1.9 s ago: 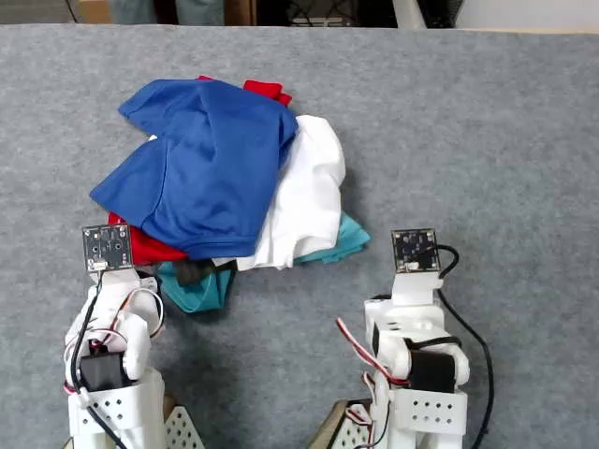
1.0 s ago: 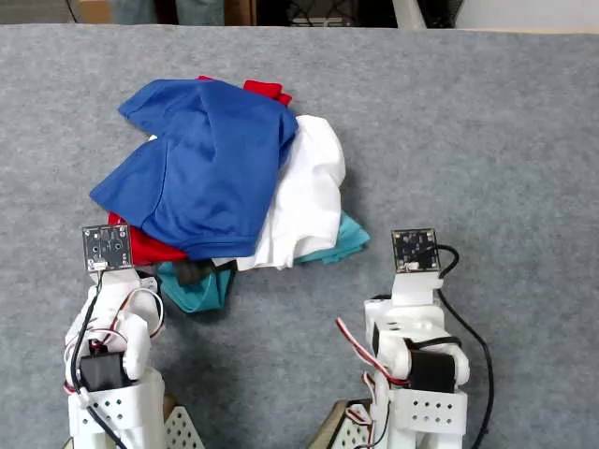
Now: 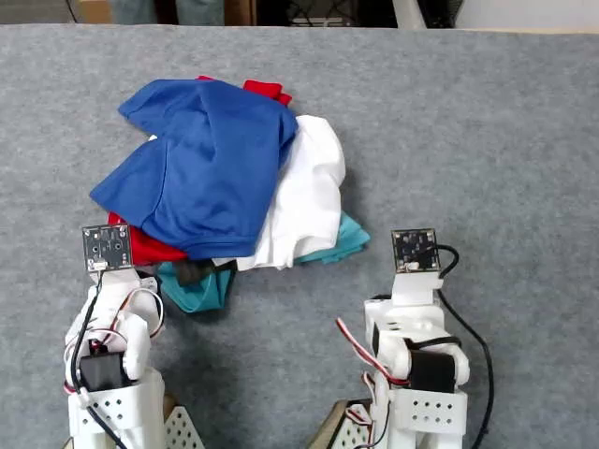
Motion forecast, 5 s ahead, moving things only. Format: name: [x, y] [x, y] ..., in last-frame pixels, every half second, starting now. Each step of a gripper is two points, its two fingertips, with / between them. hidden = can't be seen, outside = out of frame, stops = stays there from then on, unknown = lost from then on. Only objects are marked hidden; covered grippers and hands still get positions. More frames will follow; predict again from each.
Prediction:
blue printed T-shirt: [200, 168] [200, 168] [200, 168] [200, 168] [200, 168] [200, 168] [202, 165] [213, 148] [223, 130] [299, 113] [437, 189]
left gripper: [137, 275]/[146, 275] [137, 275]/[146, 275] [137, 275]/[146, 275] [137, 275]/[146, 275] [137, 275]/[146, 275] [137, 275]/[146, 275] [137, 277]/[146, 276] [137, 285]/[145, 284] [137, 294]/[145, 291] [142, 287]/[153, 285] [167, 228]/[199, 233]
right gripper: [379, 299]/[387, 299] [379, 299]/[387, 299] [379, 299]/[387, 299] [379, 299]/[387, 299] [378, 287]/[387, 287] [348, 244]/[362, 239] [292, 186]/[311, 175] [285, 145]/[300, 137] [277, 104]/[289, 99] [344, 75]/[353, 74] [417, 146]/[425, 147]

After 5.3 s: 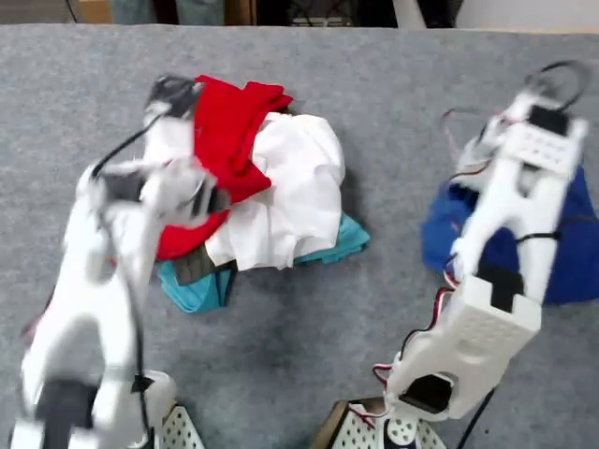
blue printed T-shirt: [519, 234] [513, 229] [513, 229] [513, 229] [513, 229] [513, 229] [513, 229] [513, 229] [513, 229] [352, 198] [281, 191]
red shirt: [195, 171] [197, 171] [171, 163] [66, 146] [42, 166] stops
white shirt: [279, 193] [279, 192] [250, 181] [126, 142] [112, 137] stops
dark olive shirt: [225, 195] [225, 195] [224, 193] [221, 187] [221, 187] [225, 187] [214, 162] [164, 123] [74, 98] [65, 115] [61, 121]
teal shirt: [260, 237] [260, 237] [260, 237] [260, 237] [260, 237] [260, 237] [230, 207] [161, 156] [80, 119] [83, 133] [87, 136]
left gripper: [183, 192]/[226, 202] [219, 187]/[250, 195] [205, 181]/[213, 183] [66, 123]/[78, 119] [94, 105]/[129, 99] [229, 204]/[264, 211] [193, 159]/[213, 163] [113, 112]/[120, 110] [12, 111]/[19, 107] outside outside
right gripper: [461, 189]/[468, 192] [428, 216]/[436, 218] [427, 217]/[434, 220] [427, 217]/[434, 220] [427, 217]/[434, 220] [427, 217]/[434, 220] [427, 217]/[434, 220] [427, 217]/[434, 220] [420, 217]/[428, 220] [300, 150]/[308, 148] [311, 149]/[318, 144]

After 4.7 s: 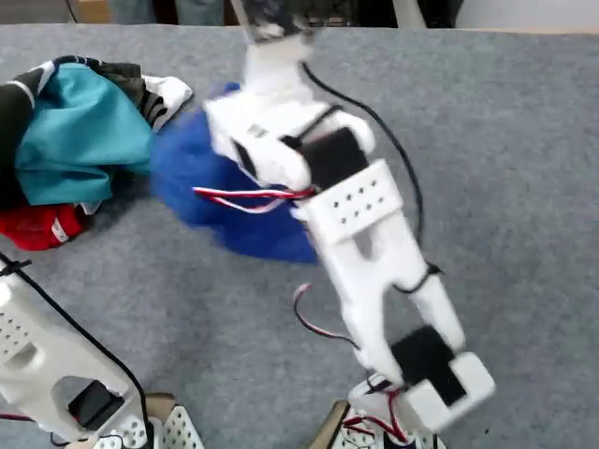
blue printed T-shirt: [245, 178] [304, 200] [371, 228] [377, 229] [365, 226] [299, 228] [234, 239] [234, 249] [238, 247] [257, 243] [276, 246]
teal shirt: [81, 136] [90, 137] stops
left gripper: outside [45, 204]/[82, 187] [137, 225]/[186, 211] [213, 243]/[252, 239] [242, 246]/[262, 247] [185, 241]/[194, 243] [133, 256]/[141, 256] [116, 269]/[124, 268] [117, 271]/[125, 270] [118, 274]/[126, 273] [119, 282]/[128, 282]
right gripper: [223, 105]/[231, 100] [370, 178]/[376, 174] [484, 226]/[491, 219] [472, 212]/[492, 195] [413, 222]/[438, 201] [335, 239]/[363, 220] [277, 256]/[296, 236] [337, 229]/[350, 215] [307, 241]/[327, 223] [368, 217]/[381, 207] [426, 203]/[433, 199]

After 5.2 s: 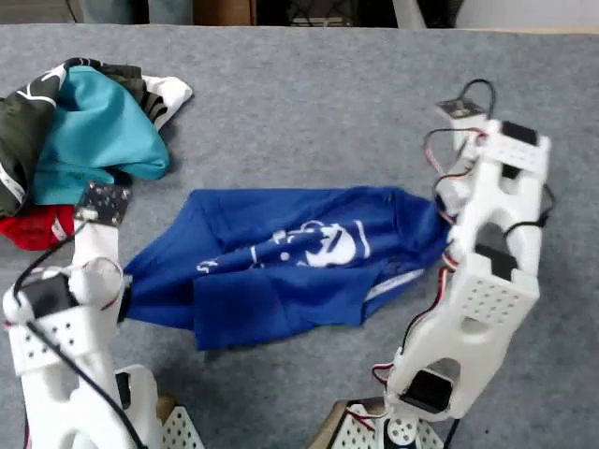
blue printed T-shirt: [285, 260] [309, 266] [312, 268] [321, 269] [337, 270] [342, 270] [334, 261] [330, 254] [330, 257] [329, 262] [328, 263]
left gripper: [120, 295]/[128, 296] [122, 301]/[139, 299] [141, 241]/[182, 244] [218, 235]/[254, 238] [251, 242]/[279, 246] [270, 238]/[278, 239] [258, 170]/[267, 168] [245, 148]/[277, 140] [231, 162]/[264, 156] [223, 203]/[255, 203] [213, 224]/[245, 229]
right gripper: [444, 213]/[450, 209] [483, 196]/[490, 191] [491, 221]/[497, 215] [494, 230]/[500, 227] [504, 236]/[511, 237] [494, 238]/[508, 241] [487, 236]/[510, 236] [466, 248]/[492, 236] [418, 280]/[439, 269] [414, 313]/[430, 301] [438, 311]/[462, 290]

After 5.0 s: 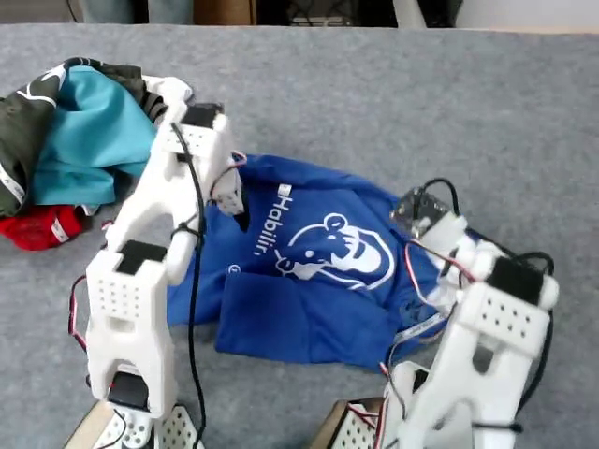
blue printed T-shirt: [328, 263] [328, 262] [332, 262] [337, 261] [342, 259] [342, 259] [344, 259] [344, 259] [344, 258] [342, 255] [339, 250]
left gripper: [213, 224]/[245, 229] [201, 257]/[242, 256] [206, 264]/[244, 260] [206, 264]/[244, 260] [206, 264]/[244, 260] [206, 264]/[244, 260] [206, 264]/[244, 260] [218, 243]/[257, 242] [253, 189]/[280, 191] [267, 144]/[276, 144] [246, 129]/[255, 130]
right gripper: [438, 311]/[462, 290] [436, 283]/[461, 262] [443, 258]/[454, 249] [462, 215]/[470, 210] [483, 180]/[490, 176] [475, 188]/[483, 185] [479, 186]/[486, 183] stops

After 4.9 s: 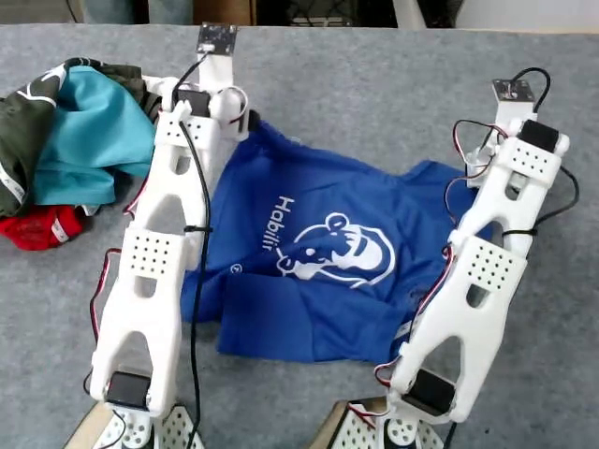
blue printed T-shirt: [339, 250] [339, 251] [340, 251] [340, 247] [341, 243] [328, 160] [328, 119] [328, 164] [329, 193] [332, 205] [336, 223]
left gripper: [246, 126]/[255, 126] [247, 135]/[258, 136] [244, 125]/[268, 127] [248, 126]/[264, 127] [252, 126]/[260, 127] [181, 40]/[191, 40] [20, 44]/[34, 41] [114, 59]/[125, 57] [178, 91]/[187, 91] [200, 139]/[208, 140] [202, 221]/[210, 222]
right gripper: [480, 185]/[488, 182] [480, 185]/[488, 182] [480, 184]/[487, 181] [477, 173]/[485, 170] [475, 162]/[482, 160] [489, 53]/[499, 51] [581, 90]/[591, 85] [494, 40]/[504, 37] [439, 46]/[448, 43] [422, 106]/[431, 103] [438, 163]/[446, 158]

